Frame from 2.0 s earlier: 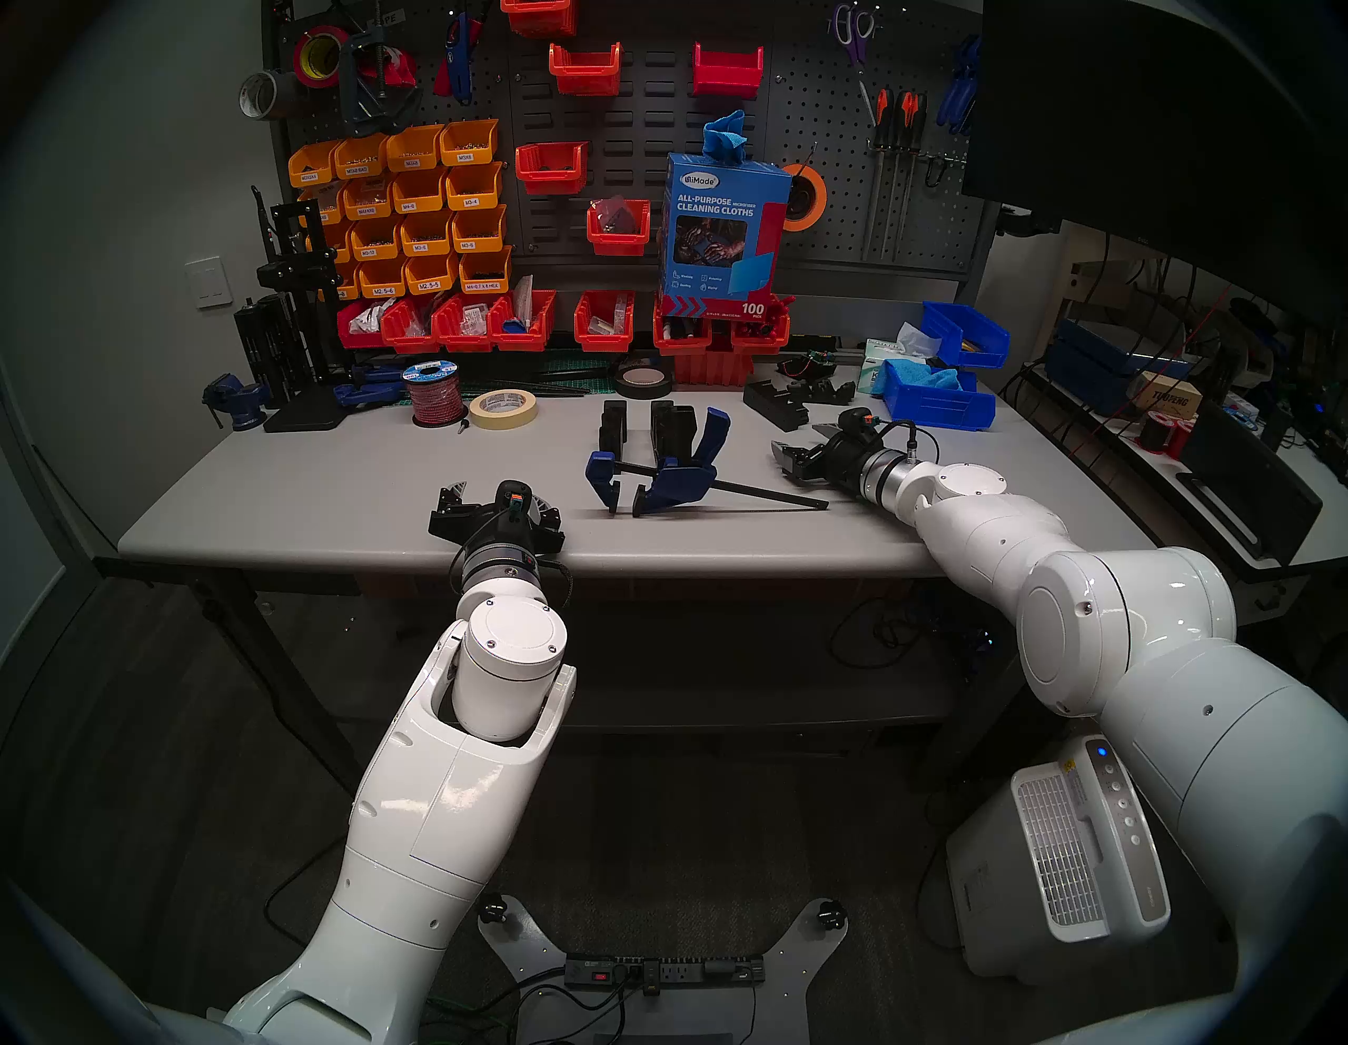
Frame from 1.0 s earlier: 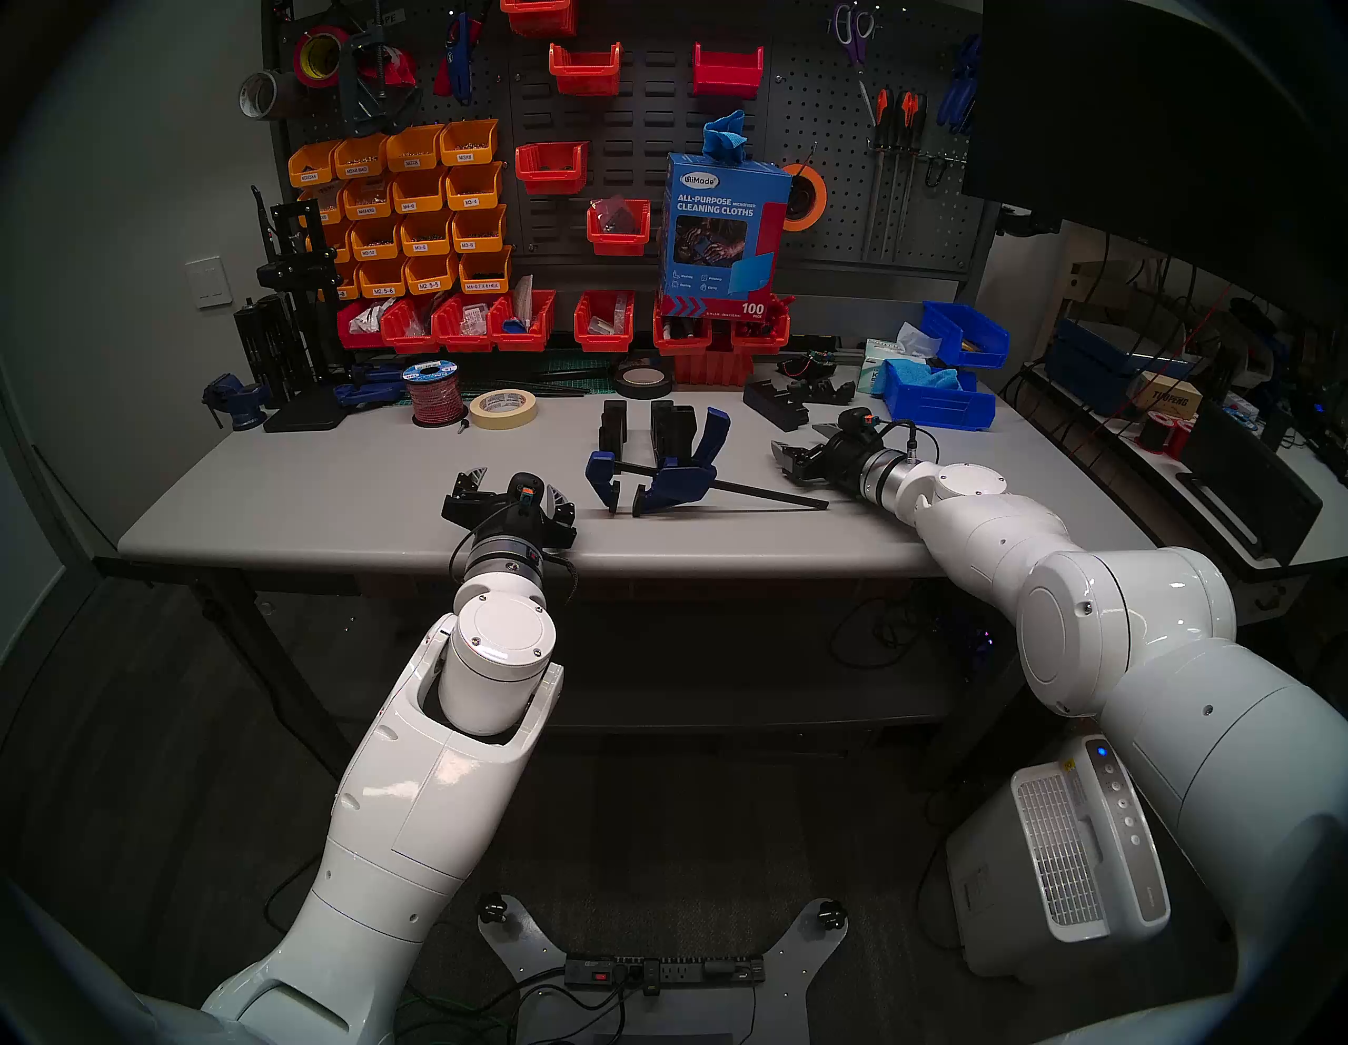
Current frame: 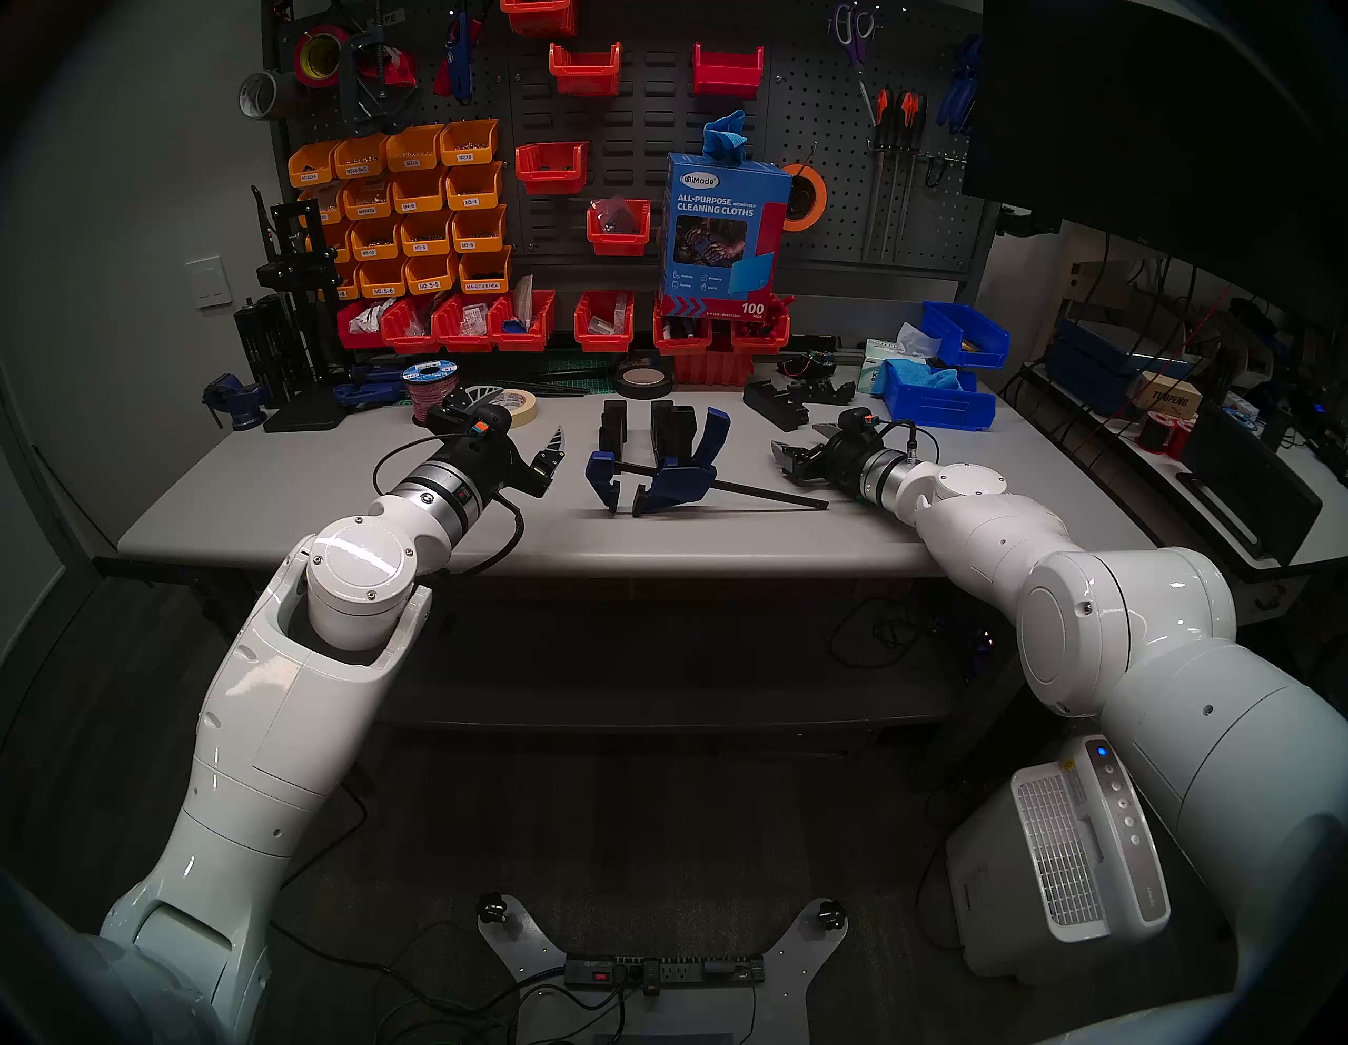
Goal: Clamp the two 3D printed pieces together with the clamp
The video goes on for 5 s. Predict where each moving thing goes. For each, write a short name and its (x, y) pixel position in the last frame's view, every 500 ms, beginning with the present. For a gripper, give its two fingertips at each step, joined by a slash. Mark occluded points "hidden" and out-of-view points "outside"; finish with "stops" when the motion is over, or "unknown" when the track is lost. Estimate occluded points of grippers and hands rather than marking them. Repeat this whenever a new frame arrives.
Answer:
robot's left gripper: (485, 404)/(544, 441) (509, 418)/(554, 467) (543, 473)/(568, 532) (545, 489)/(566, 544) (555, 482)/(573, 534) (559, 481)/(574, 529) (559, 463)/(574, 506) (570, 450)/(584, 492) (569, 447)/(585, 483) (576, 461)/(582, 475) (578, 468)/(580, 473)

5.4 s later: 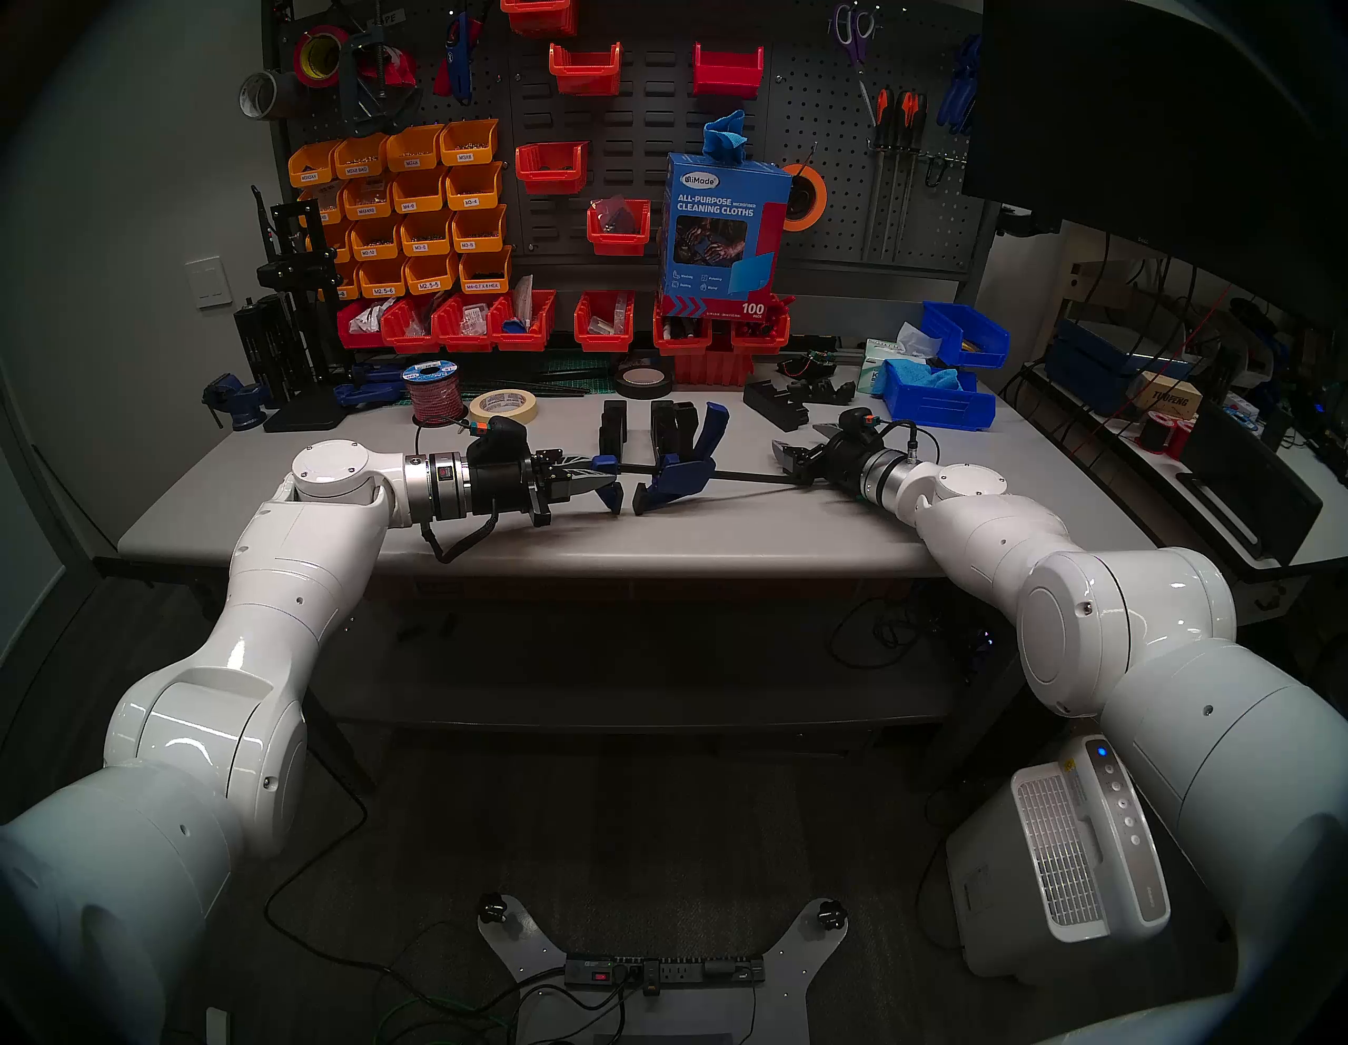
robot's right gripper: (830, 434)/(792, 449) (830, 434)/(792, 449) (829, 434)/(791, 449) (814, 427)/(776, 445) (813, 399)/(773, 416) (821, 341)/(779, 358) (787, 310)/(744, 326) (774, 303)/(730, 320) (791, 303)/(748, 322) (792, 307)/(748, 327) (775, 297)/(729, 316)

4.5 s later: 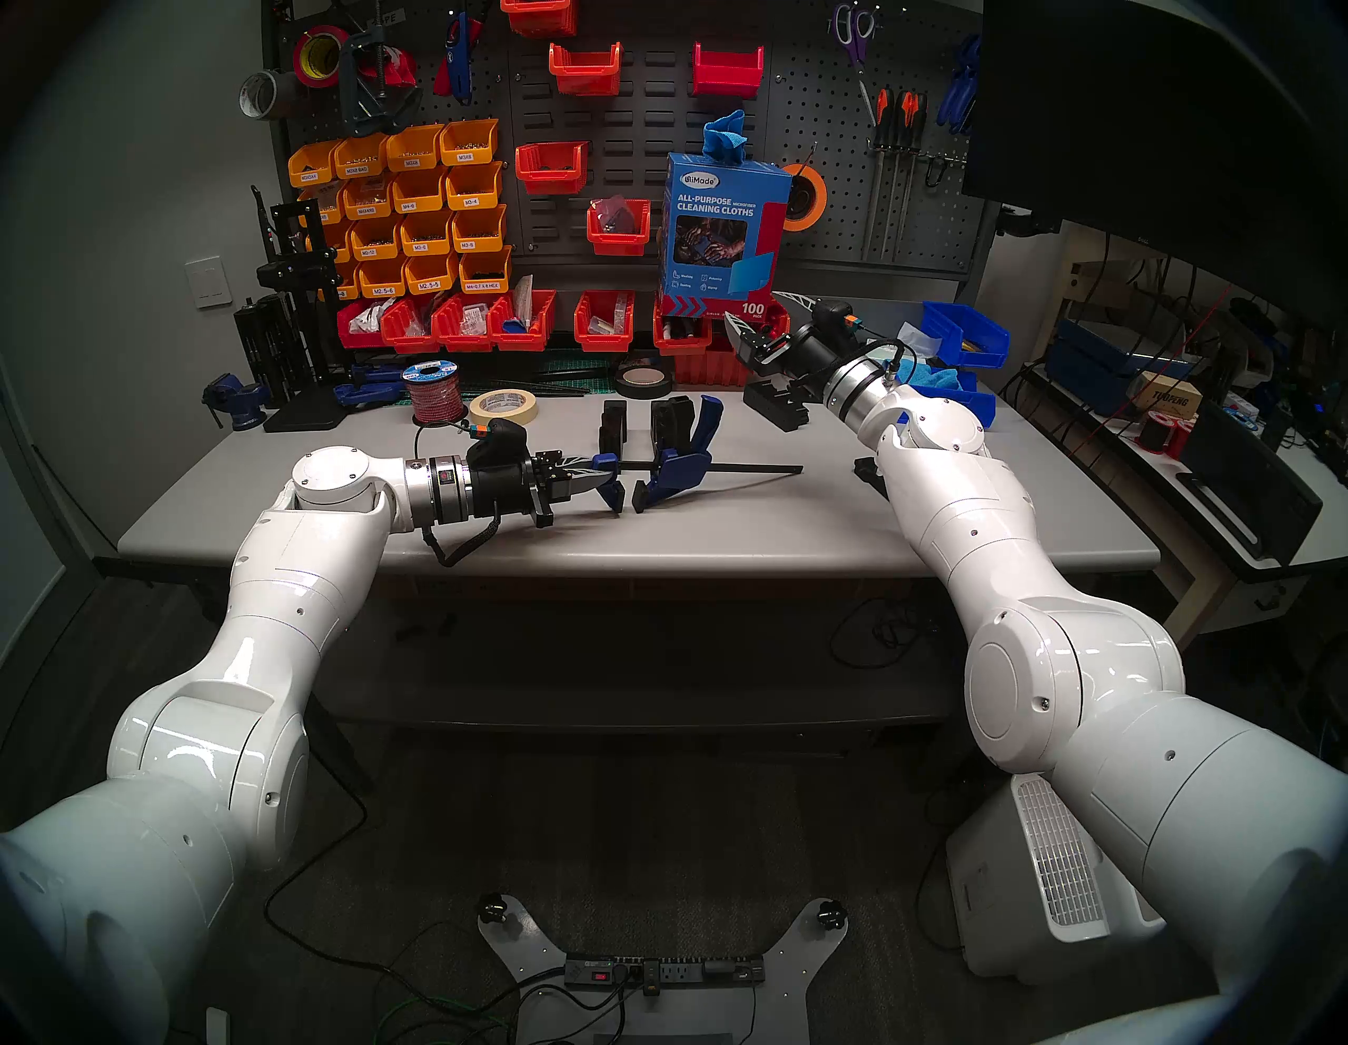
robot's right gripper: (792, 307)/(748, 327) (775, 297)/(729, 316) (748, 297)/(699, 312) (738, 315)/(685, 323) (729, 333)/(673, 336) (734, 333)/(675, 337) (750, 345)/(689, 352) (752, 354)/(690, 363) (752, 321)/(685, 332) (753, 351)/(683, 361) (756, 417)/(682, 421)

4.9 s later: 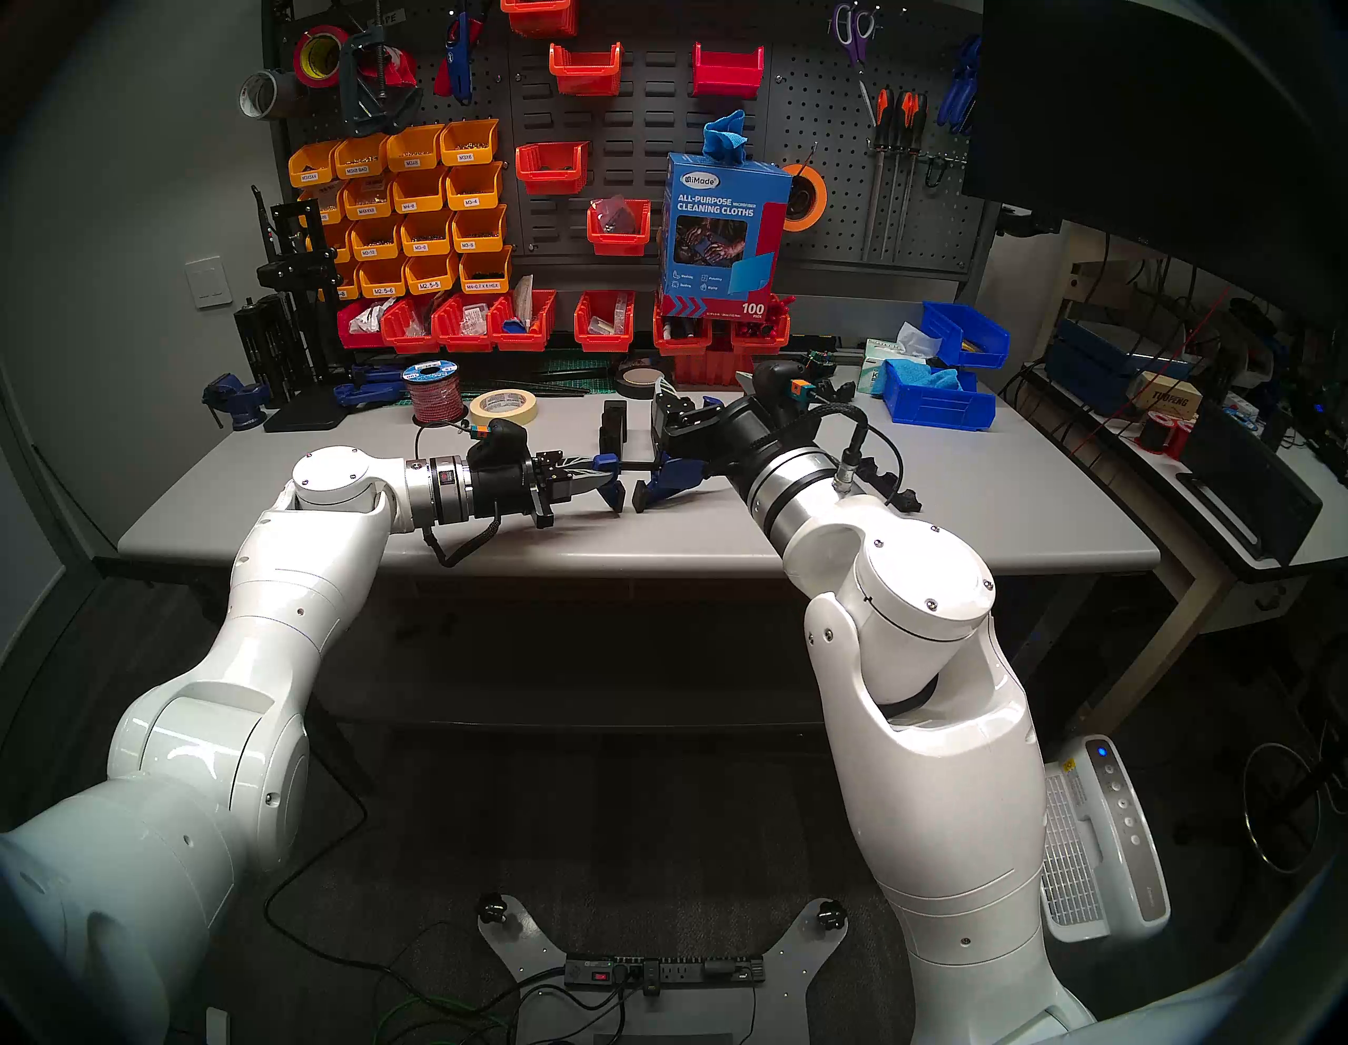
robot's right gripper: (754, 401)/(680, 406) (741, 453)/(667, 452) (720, 451)/(647, 447) (728, 447)/(658, 442) (728, 438)/(658, 432) (723, 435)/(653, 428) (703, 439)/(633, 435) (707, 433)/(636, 429) (720, 420)/(647, 416) (727, 430)/(653, 427) (719, 438)/(647, 436)

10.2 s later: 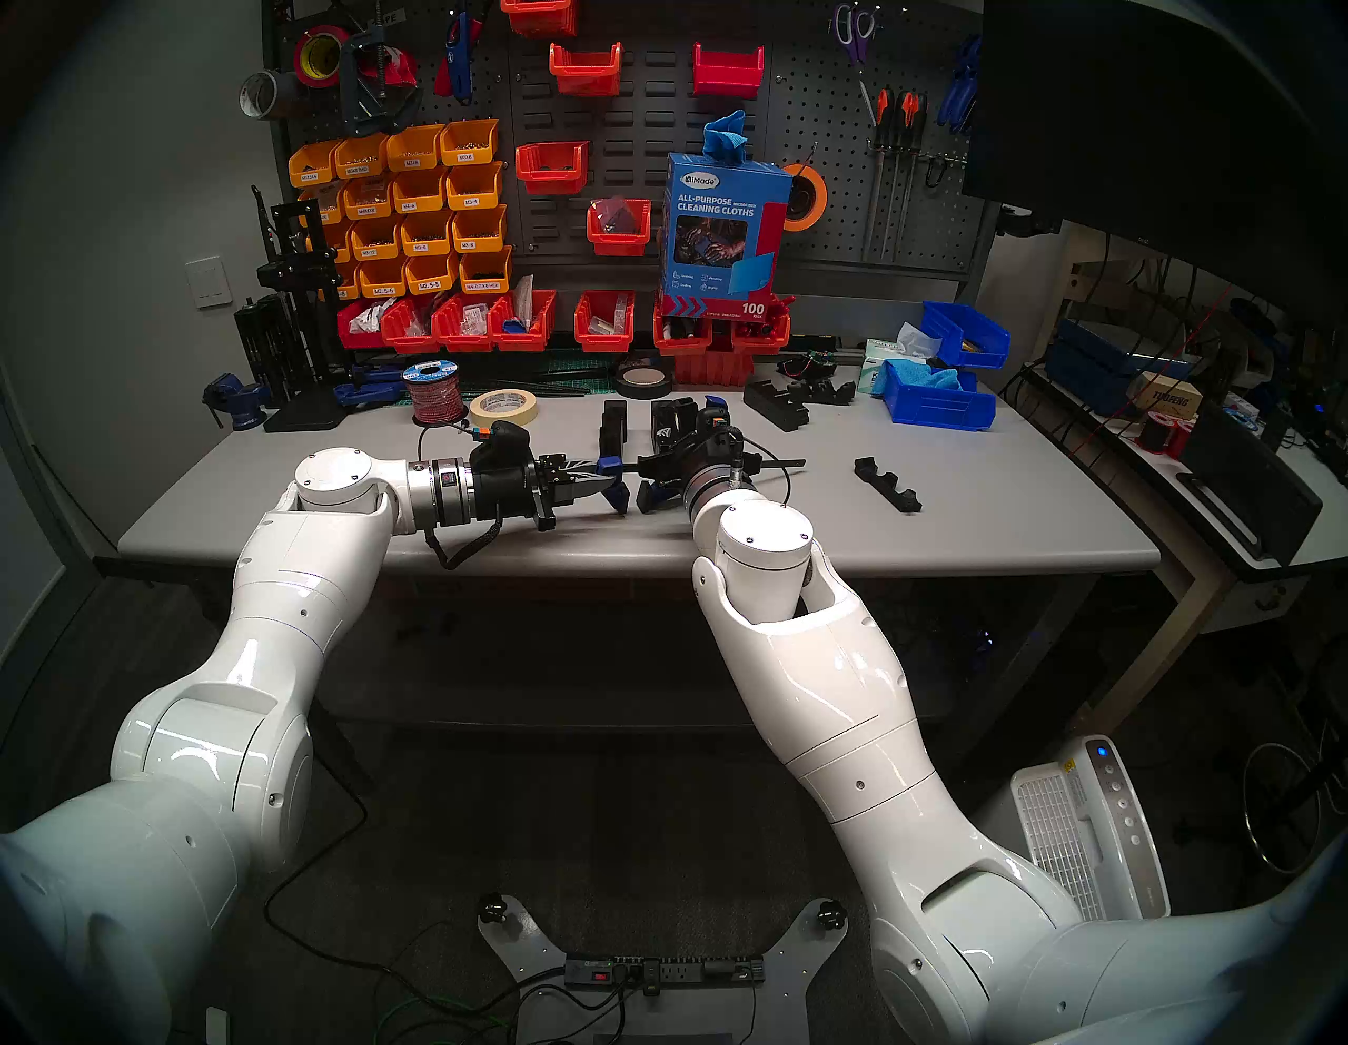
blue and black bar clamp: (685, 461) (688, 462) (691, 463) (694, 463) (699, 463) (711, 462) (722, 460) (732, 459) (740, 459) stops
robot's right gripper: (705, 442)/(672, 443) (710, 447)/(678, 446) (710, 447)/(679, 447) (713, 446)/(682, 446) (721, 445)/(690, 446) (738, 444)/(707, 444) (755, 442)/(724, 443) (769, 441)/(738, 442) (783, 440)/(752, 442) (797, 440)/(766, 442) (801, 441)/(770, 442)

